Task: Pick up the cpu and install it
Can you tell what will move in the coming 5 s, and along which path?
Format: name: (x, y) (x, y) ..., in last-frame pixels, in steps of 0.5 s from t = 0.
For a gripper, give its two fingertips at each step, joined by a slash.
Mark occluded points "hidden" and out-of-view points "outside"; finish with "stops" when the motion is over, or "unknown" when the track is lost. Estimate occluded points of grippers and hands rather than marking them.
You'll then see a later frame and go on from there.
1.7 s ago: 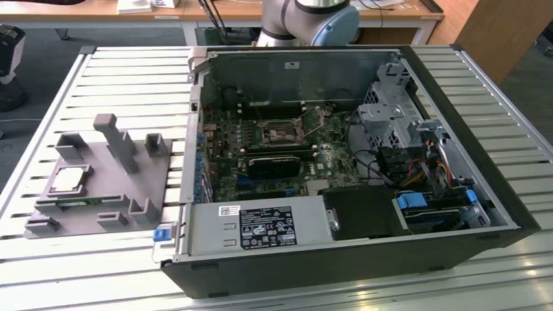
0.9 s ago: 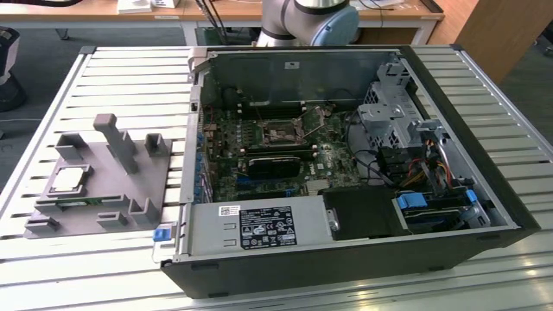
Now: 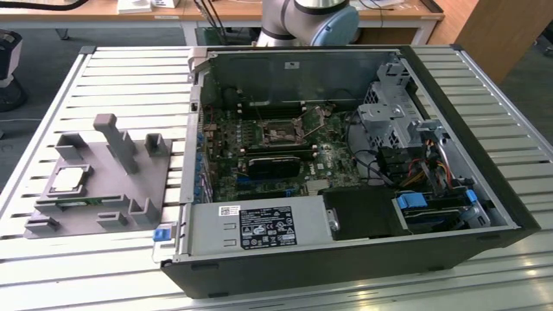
gripper: (17, 110)/(16, 110) (18, 111)/(18, 111) (19, 112)/(19, 112) (20, 113)/(19, 113) (21, 114)/(20, 114) (22, 116)/(22, 116) (24, 117)/(23, 117) (26, 120)/(26, 120) (29, 123)/(28, 123) (29, 126)/(28, 126) (29, 128)/(29, 128)

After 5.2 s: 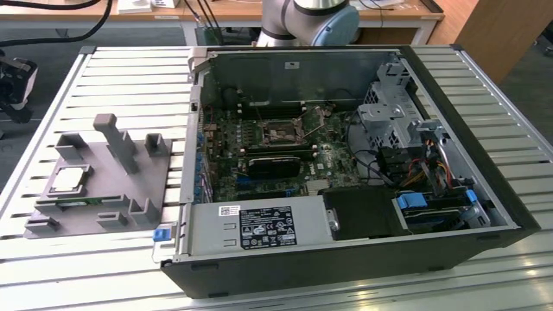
gripper: (30, 129)/(29, 129) (30, 131)/(29, 131) (31, 133)/(30, 133) (35, 136)/(28, 136) (43, 139)/(21, 139) (52, 140)/(13, 140) (55, 142)/(13, 142) (56, 144)/(15, 144) (58, 146)/(17, 146) (59, 148)/(18, 148) (61, 150)/(15, 150)

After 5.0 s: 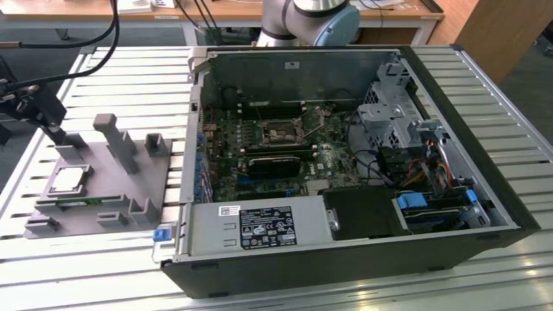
gripper: (61, 150)/(15, 150) (64, 152)/(15, 152) (66, 154)/(18, 154) (67, 155)/(19, 156) (68, 156)/(20, 157) (69, 157)/(21, 157) (70, 158)/(22, 158) (70, 159)/(23, 159) stops

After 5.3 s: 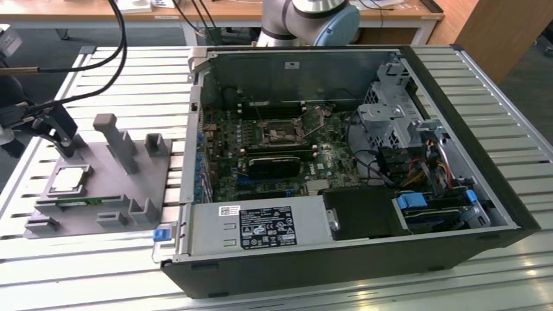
gripper: (73, 161)/(26, 162) (74, 163)/(27, 163) (76, 165)/(29, 166) (76, 166)/(30, 167) (77, 167)/(31, 169) (77, 169)/(32, 170) (78, 170)/(32, 172) (78, 172)/(33, 173) (79, 173)/(34, 174) (82, 176)/(37, 177) (83, 178)/(39, 179)

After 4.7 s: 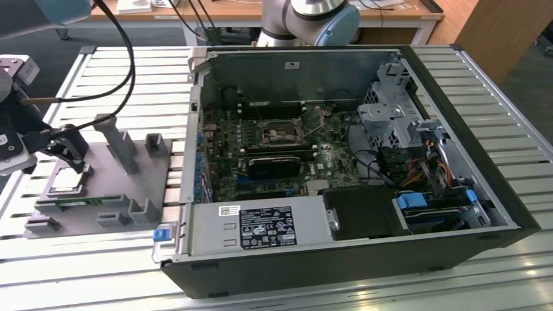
gripper: (82, 177)/(38, 178) (83, 178)/(40, 179) (84, 179)/(41, 180) (86, 181)/(44, 182) (88, 183)/(46, 184) (86, 185)/(52, 185) stops

